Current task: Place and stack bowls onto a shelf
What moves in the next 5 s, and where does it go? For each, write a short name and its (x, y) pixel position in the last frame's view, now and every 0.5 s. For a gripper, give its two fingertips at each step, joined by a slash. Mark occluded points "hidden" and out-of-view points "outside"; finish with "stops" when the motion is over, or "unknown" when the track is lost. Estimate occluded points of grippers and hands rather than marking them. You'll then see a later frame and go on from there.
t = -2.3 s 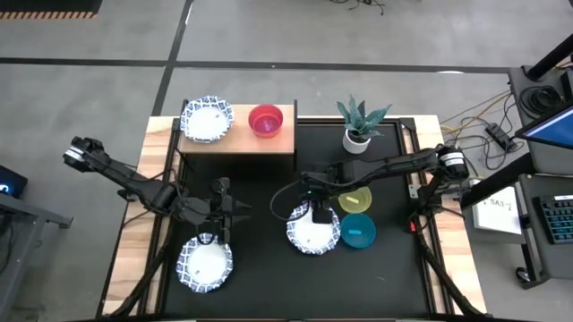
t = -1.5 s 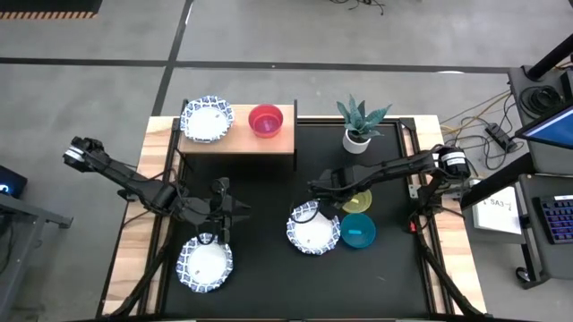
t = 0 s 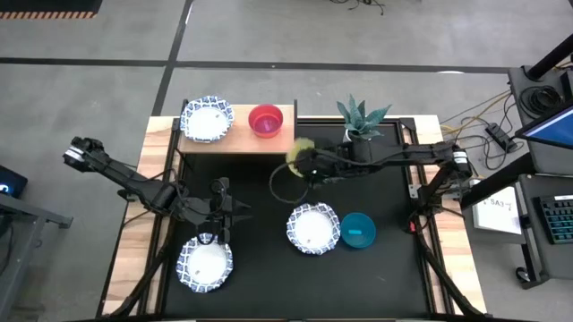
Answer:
yellow translucent bowl: (303, 157) (272, 109) (271, 110) (267, 117) (266, 117) (267, 116) (268, 120) stops
right gripper: (304, 168)/(301, 166) (275, 123)/(271, 123) (273, 123)/(269, 123) (271, 126)/(268, 128) (271, 126)/(267, 128) (271, 125)/(267, 129) (271, 125)/(266, 131) (271, 126)/(266, 133) (270, 126)/(264, 134) (274, 135)/(268, 142) (302, 164)/(300, 173)

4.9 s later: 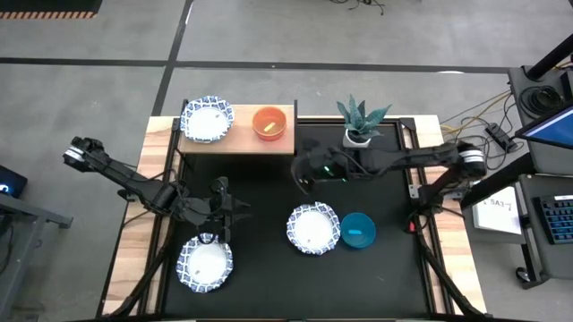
blue-patterned white paper bowl: (204, 263) (204, 263) (204, 263) (206, 265) (208, 267) (210, 269) (206, 196) (201, 122) (206, 108) stops
left gripper: (251, 216)/(252, 206) (230, 232)/(230, 220) (209, 248)/(209, 235) (205, 252)/(205, 241) (206, 252)/(205, 244) (206, 252)/(205, 248) (196, 186)/(194, 183) (186, 120)/(182, 118) (188, 106)/(184, 103) stops
right gripper: (300, 162)/(298, 171) (311, 174)/(310, 181) (322, 186)/(322, 190) (324, 189)/(324, 193) stops

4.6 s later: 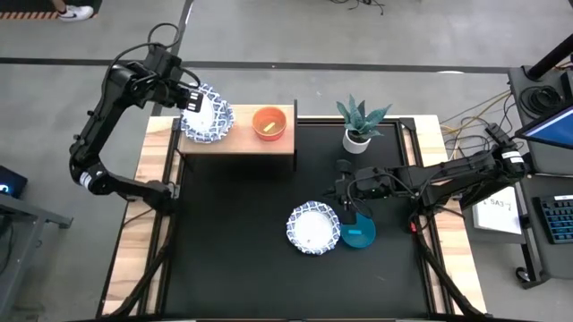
left gripper: (191, 104)/(187, 101) (190, 106)/(186, 103) (187, 102)/(184, 98) (192, 107)/(184, 100) (197, 112)/(188, 104) (205, 129)/(200, 120) (215, 149)/(213, 140) (232, 190)/(233, 182) (247, 208)/(248, 203) stops
right gripper: (323, 192)/(323, 195) (323, 192)/(323, 195) (323, 192)/(323, 195) (323, 192)/(323, 195) (323, 192)/(323, 195) (323, 192)/(323, 195) (323, 192)/(323, 195) (323, 193)/(323, 196) (338, 202)/(333, 207) (350, 219)/(339, 224) (352, 227)/(342, 232)

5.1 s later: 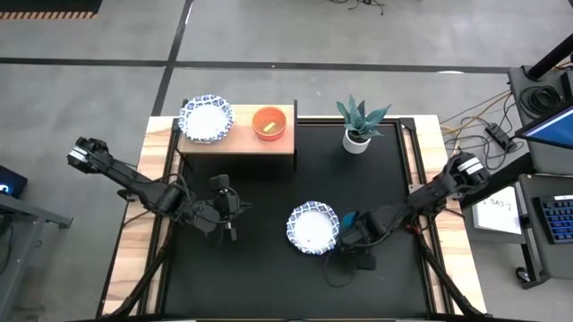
blue translucent bowl: (357, 229) (352, 216) (338, 190) (314, 157) (292, 126) (278, 117) (270, 117) stops
right gripper: (352, 228)/(342, 233) (345, 220)/(342, 223) (338, 200)/(334, 203) (315, 171)/(313, 174) (294, 143)/(292, 146) (280, 131)/(278, 135) (273, 127)/(271, 131) (274, 128)/(272, 131) (263, 123)/(266, 131) (274, 128)/(273, 134) (312, 161)/(312, 167)

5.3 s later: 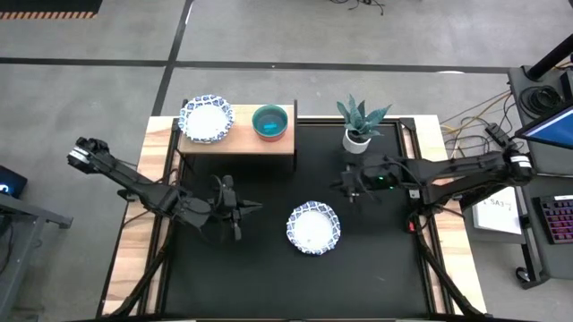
blue-patterned white paper bowl: (313, 228) (313, 228) (313, 228) (315, 230) (314, 232) (303, 227) (244, 133) (216, 111) (209, 115) stops
left gripper: (262, 207)/(262, 204) (284, 212)/(283, 205) (296, 222)/(292, 213) (299, 225)/(293, 218) (296, 225)/(294, 223) (285, 218)/(282, 216) (222, 134)/(218, 131) (198, 119)/(194, 116) (197, 120)/(194, 118) (200, 122)/(193, 117) (203, 125)/(192, 121)
right gripper: (329, 183)/(329, 188) (344, 183)/(344, 186) stops

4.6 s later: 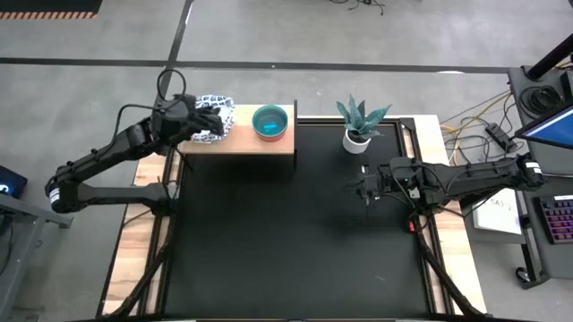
left gripper: (201, 123)/(192, 117) (204, 126)/(192, 122) (203, 128)/(191, 124) (209, 143)/(197, 138) (216, 162)/(206, 156) (258, 233)/(258, 225) (244, 200)/(244, 198) (229, 196)/(229, 193) (223, 193)/(223, 191) (225, 196)/(225, 194) (226, 198)/(226, 196)
right gripper: (346, 185)/(346, 188) (345, 185)/(345, 188) (342, 187)/(342, 189) (344, 187)/(344, 190) (347, 187)/(347, 190) (355, 187)/(355, 190) (357, 183)/(357, 186) (363, 183)/(363, 185) (372, 181)/(372, 184) (368, 185)/(368, 188) (364, 187)/(364, 189)

